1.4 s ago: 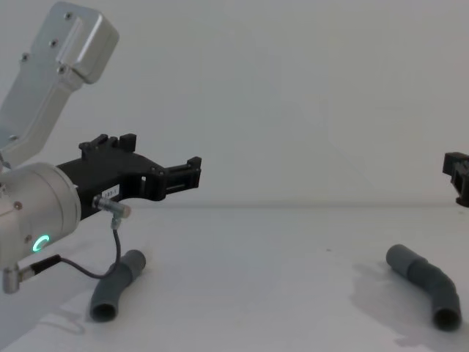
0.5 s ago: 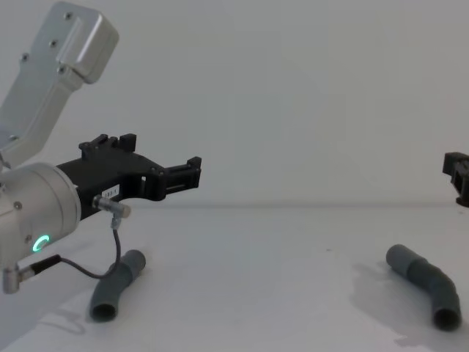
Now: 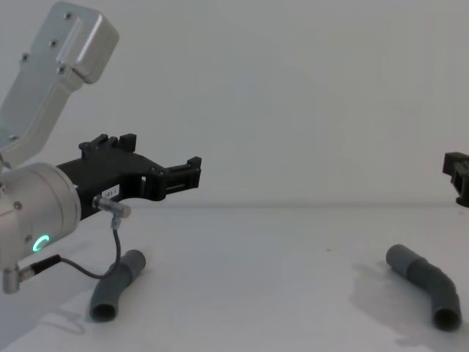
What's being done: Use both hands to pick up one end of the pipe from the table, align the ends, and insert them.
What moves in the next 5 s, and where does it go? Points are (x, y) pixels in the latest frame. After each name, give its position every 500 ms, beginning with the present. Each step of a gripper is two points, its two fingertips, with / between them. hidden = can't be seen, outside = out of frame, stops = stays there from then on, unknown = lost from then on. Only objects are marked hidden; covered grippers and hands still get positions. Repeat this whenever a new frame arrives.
left gripper: (130, 142)/(196, 166) (130, 142)/(196, 166) (130, 142)/(196, 166) (130, 142)/(196, 166) (127, 145)/(193, 169) (115, 163)/(182, 188) (96, 180)/(165, 206) (68, 198)/(141, 215) (71, 222)/(144, 234) (76, 230)/(148, 242) (75, 243)/(147, 254)
right gripper: (448, 164)/(456, 161) (440, 164)/(459, 160) (432, 164)/(463, 159) (422, 164)/(466, 157) (412, 166)/(468, 156) stops

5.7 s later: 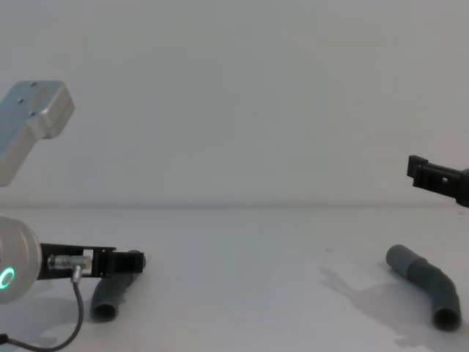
left gripper: (70, 254)/(140, 262) (75, 265)/(147, 274) (82, 268)/(153, 277) (88, 271)/(159, 280) (89, 271)/(160, 281) (90, 272)/(160, 281) (91, 272)/(160, 282) (103, 273)/(149, 281) (114, 275)/(136, 279) stops

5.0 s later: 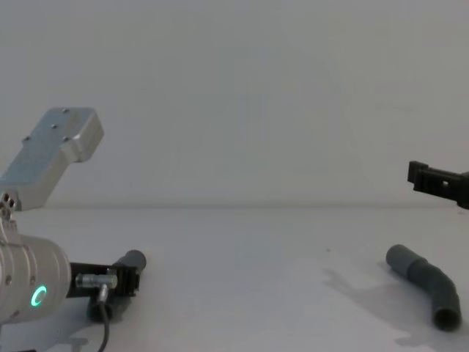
right gripper: (412, 172)/(468, 162) (415, 192)/(468, 184) (418, 214)/(468, 208) (413, 230)/(468, 223) (408, 244)/(468, 238) (408, 257)/(468, 249) (410, 268)/(468, 260) (407, 272)/(468, 262) (409, 275)/(466, 265) (414, 276)/(462, 267) (421, 278)/(456, 269)

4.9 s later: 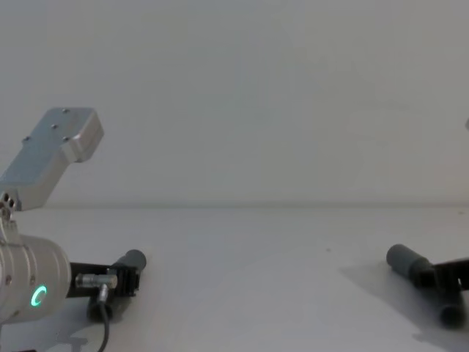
grey corrugated pipe with white connector: (116, 282) (116, 282) (116, 282) (115, 271) (113, 260) (113, 244) (117, 220) (121, 202) (131, 205) (146, 207) (161, 208)
grey corrugated pipe with open socket: (430, 282) (436, 280) (436, 280) (432, 271) (429, 263) (423, 256) (414, 252) (407, 250) (407, 255) (406, 258) (405, 260)
left gripper: (114, 275)/(136, 279) (114, 275)/(136, 279) (114, 275)/(136, 279) (111, 264)/(133, 269) (108, 254)/(131, 259) (107, 238)/(130, 244) (107, 214)/(131, 222) (110, 195)/(134, 205) (120, 196)/(143, 208) (133, 198)/(154, 211) (147, 199)/(166, 214)
right gripper: (418, 278)/(458, 268) (429, 276)/(449, 271) (429, 276)/(449, 271) (425, 269)/(444, 261) (422, 261)/(439, 251) (415, 255)/(432, 243) (406, 253)/(420, 237) (399, 253)/(411, 233) (402, 260)/(413, 238) (403, 265)/(412, 242) (402, 270)/(410, 245)

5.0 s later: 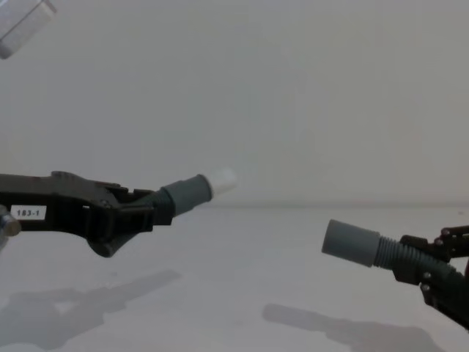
grey corrugated pipe with white connector: (161, 208) (176, 220) (185, 230) (190, 233) (196, 237) (201, 241) (202, 241) stops
grey corrugated pipe with open socket: (405, 260) (404, 260) (400, 263) (398, 259) (396, 255) (395, 252) (393, 251) (393, 248) (393, 240) (391, 234) (388, 232)
left gripper: (147, 199)/(166, 214) (162, 208)/(177, 228) (170, 216)/(182, 237) (177, 219)/(186, 241) (183, 221)/(191, 245) (188, 223)/(195, 249) (189, 223)/(195, 249) (192, 224)/(197, 250) stops
right gripper: (402, 270)/(410, 245) (399, 269)/(407, 243) (394, 271)/(402, 246) (394, 269)/(401, 242) (394, 266)/(400, 238) (393, 264)/(399, 234) (392, 262)/(398, 232) (391, 260)/(397, 229) (391, 253)/(397, 220) (390, 248)/(396, 213) (387, 248)/(391, 211)

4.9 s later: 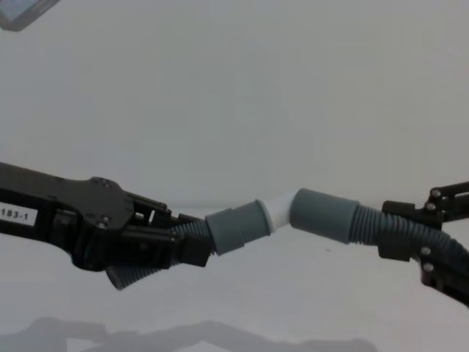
grey corrugated pipe with white connector: (204, 238) (204, 238) (200, 240) (198, 243) (196, 247) (193, 250) (190, 248) (189, 249) (187, 252) (182, 254) (179, 257)
grey corrugated pipe with open socket: (388, 232) (387, 235) (385, 236) (384, 237) (384, 238) (383, 239) (387, 257) (396, 268) (405, 268) (412, 271) (415, 266)
left gripper: (194, 224)/(199, 252) (193, 225)/(198, 253) (189, 227)/(194, 254) (188, 230)/(192, 257) (187, 233)/(189, 261) (185, 236)/(186, 265) (182, 232)/(182, 260) (180, 232)/(180, 260) (177, 234)/(176, 264) (173, 236)/(171, 266) (171, 239)/(167, 269)
right gripper: (387, 247)/(392, 210) (385, 253)/(389, 215) (384, 252)/(387, 215) (383, 251)/(387, 215) (383, 251)/(386, 215) (383, 250)/(386, 215) (389, 270)/(391, 232) (399, 281)/(400, 242) (408, 280)/(408, 245) (415, 282)/(415, 248) (418, 277)/(417, 244)

